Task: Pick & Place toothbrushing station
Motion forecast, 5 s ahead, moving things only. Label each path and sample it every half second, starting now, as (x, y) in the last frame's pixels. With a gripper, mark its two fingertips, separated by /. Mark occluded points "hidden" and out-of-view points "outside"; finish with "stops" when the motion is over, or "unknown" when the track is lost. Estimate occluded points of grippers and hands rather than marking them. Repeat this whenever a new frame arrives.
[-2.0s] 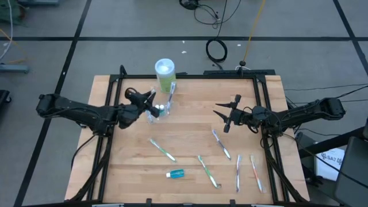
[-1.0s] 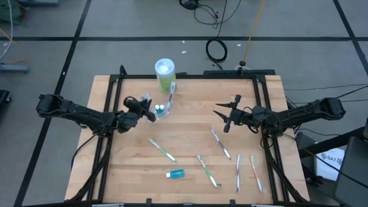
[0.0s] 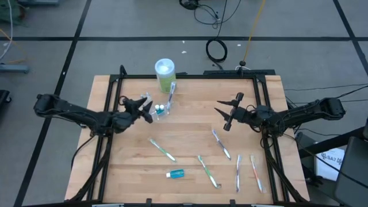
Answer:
small teal mouthwash bottle: (175, 174) (175, 174) (175, 174) (175, 174) (175, 174) (175, 174) (175, 174) (176, 173) (176, 173) (179, 175) (175, 154)
robot's left gripper: (148, 98)/(153, 102) (156, 108)/(159, 114) (172, 140)/(170, 148) (180, 169)/(177, 178) (170, 169)/(170, 178) (170, 170)/(171, 177) (169, 172)/(170, 179) (170, 172)/(171, 179) (170, 173)/(171, 178) (173, 175)/(173, 179) (170, 154)/(169, 158)
robot's right gripper: (214, 107)/(217, 101) (210, 116)/(212, 107) stops

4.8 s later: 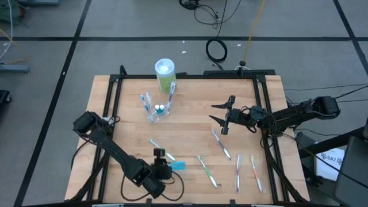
small teal mouthwash bottle: (177, 166) (173, 136) (164, 117) hidden hidden hidden hidden hidden hidden hidden hidden
robot's left gripper: (171, 163)/(170, 168) (167, 133)/(165, 136) (162, 108)/(159, 111) (158, 102)/(154, 105) (152, 103)/(149, 106) (152, 104)/(149, 107) (151, 105)/(148, 107) (154, 105)/(150, 107) (157, 106)/(153, 107) (160, 108)/(154, 111) (167, 107)/(162, 111)

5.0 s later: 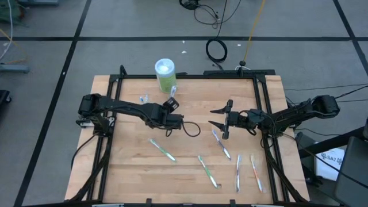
purple and white toothbrush: (221, 145) (221, 145) (221, 145) (221, 145) (221, 145) (221, 145) (221, 145) (221, 145) (210, 139) (191, 116) (182, 102)
robot's left gripper: (167, 107)/(162, 111) (157, 102)/(158, 110) (155, 102)/(158, 110) (160, 104)/(163, 110) stops
robot's right gripper: (208, 121)/(210, 112) (208, 120)/(210, 111) (209, 117)/(211, 109) (210, 118)/(212, 111) (213, 131)/(217, 125) (215, 135)/(219, 130) (214, 137)/(217, 134) (216, 136)/(216, 135) (203, 132)/(203, 132) (192, 113)/(192, 113) (184, 99)/(184, 99)

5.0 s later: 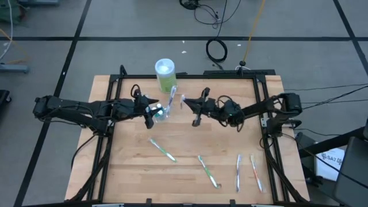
purple and white toothbrush: (182, 102) (169, 99) (170, 99) (169, 104) stops
robot's left gripper: (160, 101)/(163, 108) (154, 100)/(157, 107) (154, 100)/(156, 107) (154, 100)/(156, 107) (154, 103)/(157, 109) (161, 118)/(162, 125) (164, 137)/(165, 144) (153, 143)/(159, 145) (152, 146)/(158, 145) (151, 144)/(157, 143) (151, 138)/(157, 137)
robot's right gripper: (184, 99)/(184, 99) (170, 93)/(170, 93) (170, 94)/(170, 94) (170, 99)/(170, 99) (172, 103)/(174, 100) (182, 112)/(183, 108) (183, 121)/(184, 116) (185, 122)/(186, 117) (182, 120)/(182, 114) stops

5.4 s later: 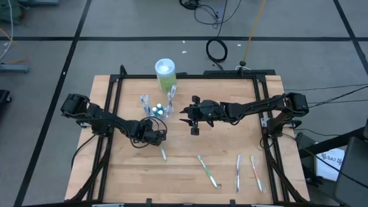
green and white toothbrush: (161, 146) (156, 145) (158, 145) (153, 127) (148, 107) (147, 103) (148, 106) (149, 108) (149, 109) (148, 109) (145, 111)
robot's left gripper: (151, 137)/(157, 137) (153, 136)/(154, 136) (160, 137)/(160, 137) (157, 123)/(157, 123) (150, 101)/(150, 101) (147, 98)/(147, 98) (147, 105)/(148, 105) (151, 112)/(151, 112) (148, 110)/(149, 110) (147, 113)/(148, 114) (145, 113)/(150, 116)

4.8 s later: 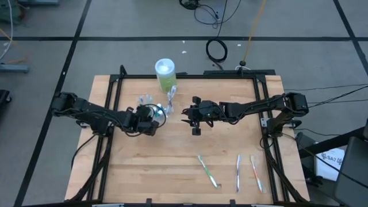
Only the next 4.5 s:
robot's left gripper: (146, 113)/(150, 115) (145, 114)/(150, 116) (148, 113)/(152, 116) (156, 116)/(160, 120) (160, 118)/(163, 123) stops
robot's right gripper: (182, 119)/(182, 114) (182, 119)/(182, 114) (182, 119)/(182, 114) (183, 121)/(184, 116) (195, 139)/(196, 132) (200, 155)/(202, 149) (201, 163)/(205, 156) (201, 165)/(204, 159) (202, 164)/(204, 161) (202, 161)/(202, 161)

